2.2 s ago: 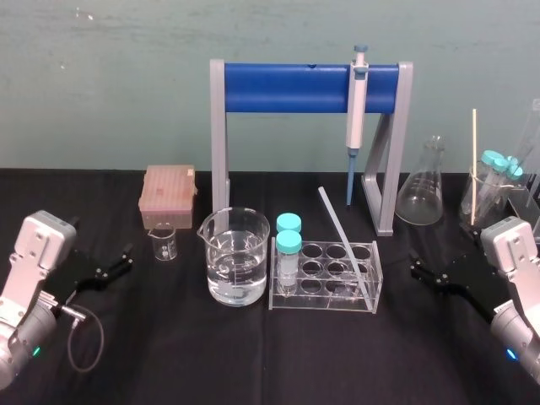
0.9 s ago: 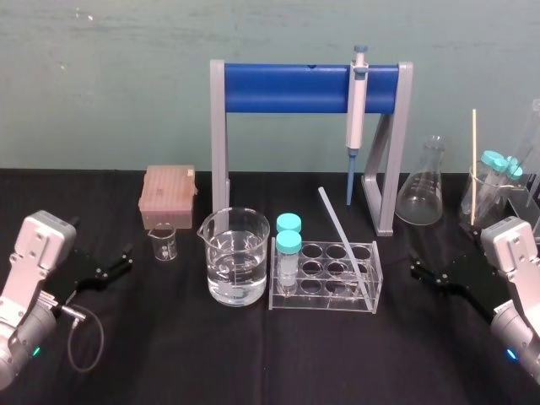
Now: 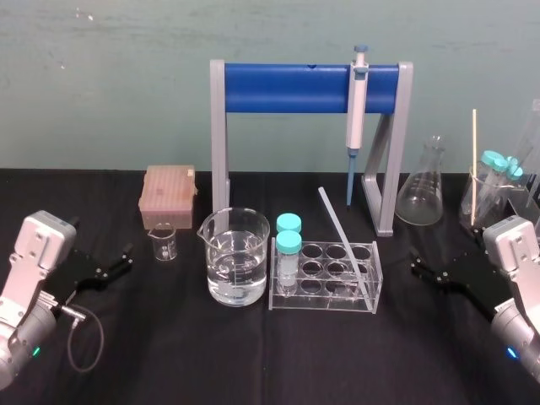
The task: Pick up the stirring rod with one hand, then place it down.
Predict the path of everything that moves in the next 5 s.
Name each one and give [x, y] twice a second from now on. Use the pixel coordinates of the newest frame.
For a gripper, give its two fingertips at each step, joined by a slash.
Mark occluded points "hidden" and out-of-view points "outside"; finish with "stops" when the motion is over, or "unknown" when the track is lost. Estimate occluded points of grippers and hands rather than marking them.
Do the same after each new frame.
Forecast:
white stirring rod: [347, 248] [347, 248] [347, 248] [347, 248] [347, 248] [347, 248] [347, 248] [347, 247] [350, 221] [356, 157] [364, 161]
robot's right gripper: [410, 250]/[456, 227] [383, 213]/[429, 188] [334, 200]/[372, 173] [307, 220]/[339, 198] [303, 232]/[334, 209] [306, 228]/[331, 210] [314, 222]/[325, 214] [320, 220]/[323, 218] [325, 209]/[328, 207] [337, 121]/[341, 118] [352, 135]/[356, 132]

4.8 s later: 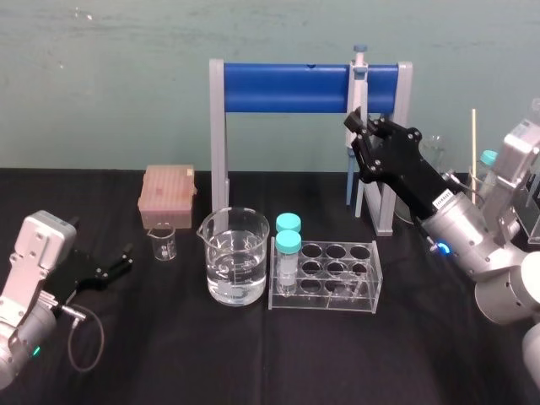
white stirring rod: [362, 149] [367, 181] [367, 178] [367, 178] [367, 177] [367, 177] [367, 177] [367, 177] [367, 177] [367, 177] [367, 188]
robot's right gripper: [349, 118]/[352, 115] [354, 148]/[357, 145] [354, 145]/[357, 143] [354, 145]/[357, 142] [354, 145]/[357, 142] [354, 145]/[357, 142] [354, 145]/[357, 142] [354, 145]/[357, 142] [354, 145]/[357, 142] [354, 145]/[357, 142] [352, 154]/[356, 151]

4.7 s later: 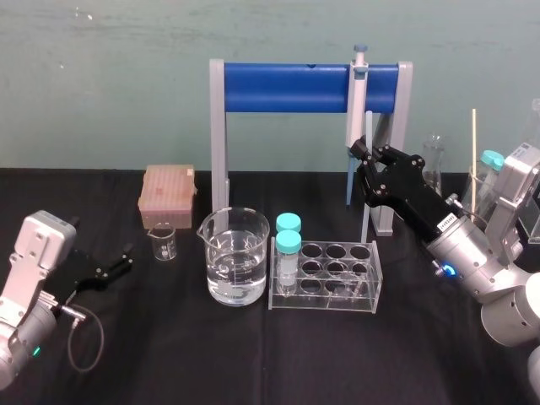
white stirring rod: [367, 177] [367, 193] [365, 207] [358, 217] [352, 227] [349, 237] [350, 239] [348, 248] stops
robot's right gripper: [354, 145]/[357, 142] [352, 163]/[355, 161] [347, 173]/[350, 171] [341, 180]/[344, 178] [332, 197]/[334, 194] [327, 208]/[330, 206] [327, 207]/[330, 205] [319, 210]/[333, 198] [312, 216]/[340, 194] [335, 159]/[370, 137] [381, 226]/[418, 215]

